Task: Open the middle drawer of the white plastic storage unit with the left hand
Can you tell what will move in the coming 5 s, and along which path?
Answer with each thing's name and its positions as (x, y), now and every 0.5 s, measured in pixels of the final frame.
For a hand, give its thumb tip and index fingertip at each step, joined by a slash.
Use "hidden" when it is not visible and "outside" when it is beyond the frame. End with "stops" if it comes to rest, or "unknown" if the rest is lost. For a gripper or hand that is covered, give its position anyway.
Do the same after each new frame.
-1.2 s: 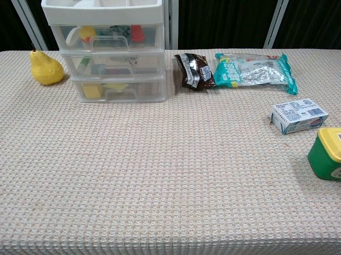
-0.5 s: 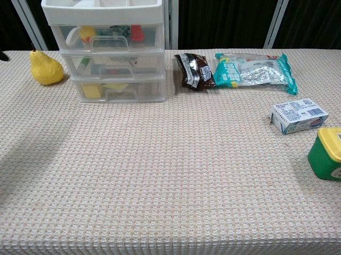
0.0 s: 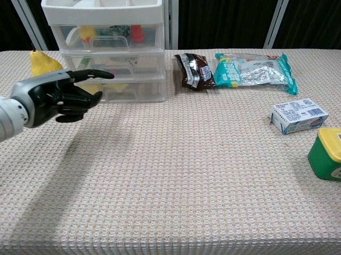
translucent plastic drawer: (115, 66) (115, 66) (115, 66) (115, 66) (115, 67) (114, 69) (112, 71) (112, 71) (113, 72) (113, 75) (113, 83)
small white die: (133, 61) (133, 61) (133, 61) (133, 61) (133, 62) (133, 65) (131, 68) (131, 68) (131, 69) (131, 74) (131, 83)
left robot hand: (101, 94)/(113, 76) (117, 89)/(124, 73) (122, 83)/(128, 72) (124, 78)/(131, 71) (122, 78)/(131, 71) (118, 84)/(128, 75) (102, 89)/(110, 74) (84, 81)/(96, 63) (78, 77)/(93, 62) (82, 85)/(97, 77) (79, 95)/(97, 83)

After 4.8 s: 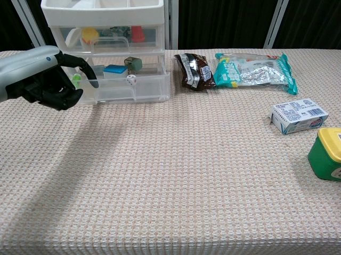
small white die: (131, 80) (132, 87) (132, 87) (132, 87) (132, 87) (132, 87) (131, 87) (121, 79) (96, 86) (95, 133) (121, 161)
left robot hand: (81, 91)/(96, 87) (76, 101)/(99, 78) (80, 70)/(94, 45) (111, 87)/(126, 63) (123, 92)/(137, 72) (127, 91)/(137, 81) (129, 92)/(136, 83) (119, 84)/(124, 75) (93, 92)/(99, 81) (90, 137)/(103, 122) (91, 146)/(110, 119)

